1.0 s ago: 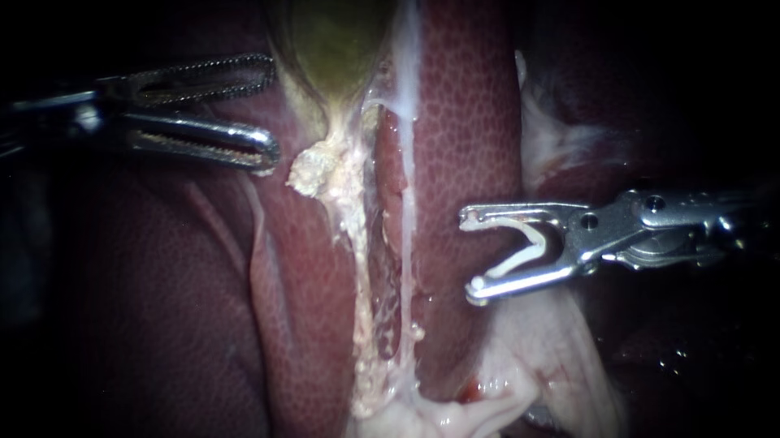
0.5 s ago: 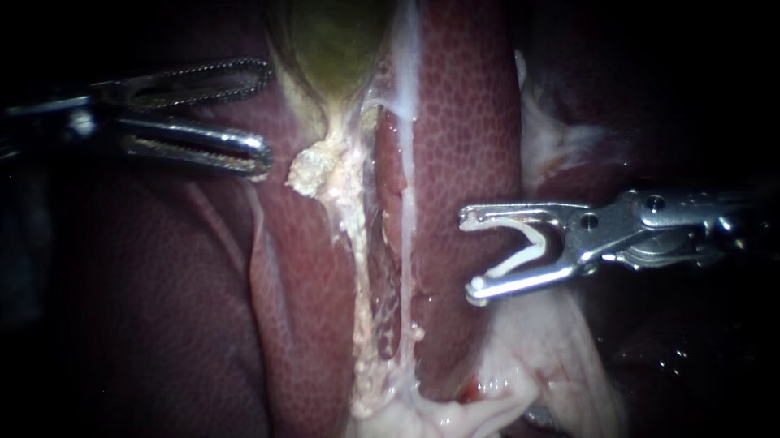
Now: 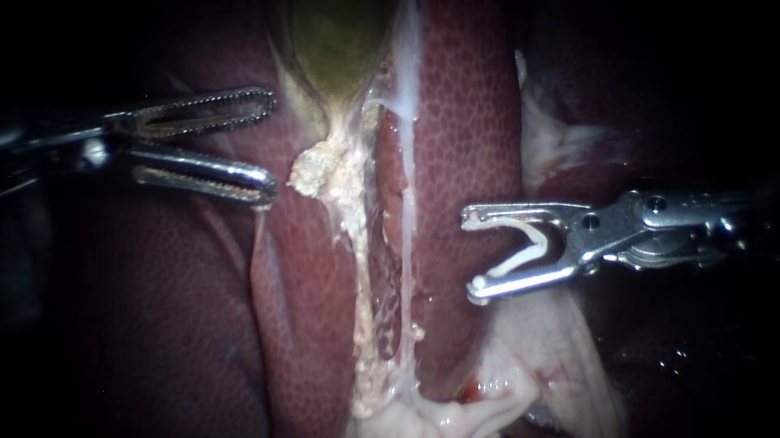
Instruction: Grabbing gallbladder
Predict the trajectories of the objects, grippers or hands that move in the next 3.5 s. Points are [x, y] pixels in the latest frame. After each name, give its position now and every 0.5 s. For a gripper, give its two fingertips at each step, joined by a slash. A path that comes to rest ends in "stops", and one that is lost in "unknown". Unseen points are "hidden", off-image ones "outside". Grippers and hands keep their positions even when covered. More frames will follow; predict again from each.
green gallbladder with pale neck: [334, 88] [334, 88] [336, 88] [338, 88] [336, 87] [329, 83] [320, 80] [319, 80]
left gripper: [272, 100]/[273, 189] [293, 125]/[298, 204] [321, 135]/[327, 205] [331, 156]/[338, 187] [321, 162]/[324, 171] [288, 138]/[290, 145] [260, 120]/[262, 127] [258, 120]/[261, 127]

